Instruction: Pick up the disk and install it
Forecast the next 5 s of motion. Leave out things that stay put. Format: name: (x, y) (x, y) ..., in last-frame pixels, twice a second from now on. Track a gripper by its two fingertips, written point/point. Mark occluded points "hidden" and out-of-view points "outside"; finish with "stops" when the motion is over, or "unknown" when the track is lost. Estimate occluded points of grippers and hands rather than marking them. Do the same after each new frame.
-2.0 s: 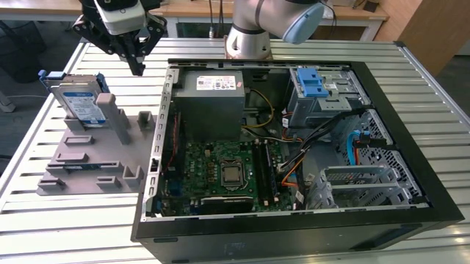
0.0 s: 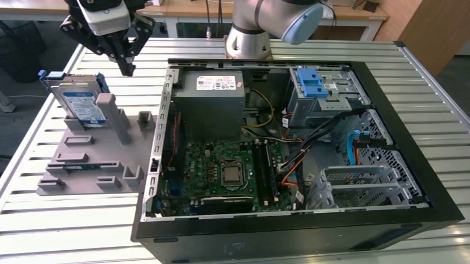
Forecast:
gripper: (131, 74)/(131, 74) (129, 74)/(129, 74) (127, 74)/(127, 74) (125, 75)/(125, 75) (123, 75)/(122, 75) (120, 75)/(120, 75) (118, 75)/(118, 75) (116, 75)/(116, 75) (114, 75)/(114, 75) (112, 75)/(112, 75) (110, 76)/(109, 76)

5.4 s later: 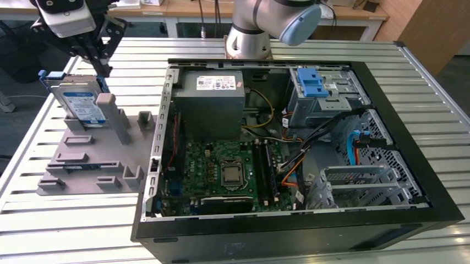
gripper: (108, 76)/(107, 76) (105, 76)/(105, 76) (103, 76)/(103, 76) (101, 76)/(100, 76) (98, 76)/(97, 76) (90, 76)/(90, 76) (82, 75)/(82, 75) (78, 75)/(78, 75) stops

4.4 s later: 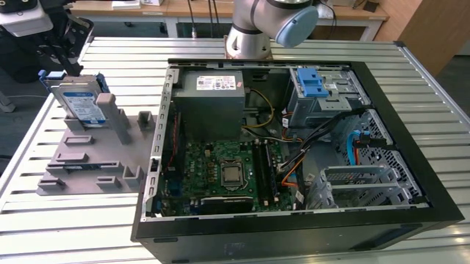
gripper: (78, 75)/(78, 75) (76, 75)/(76, 75) (70, 74)/(69, 74) (62, 73)/(61, 73) (57, 71)/(57, 71) (53, 67)/(52, 67) stops

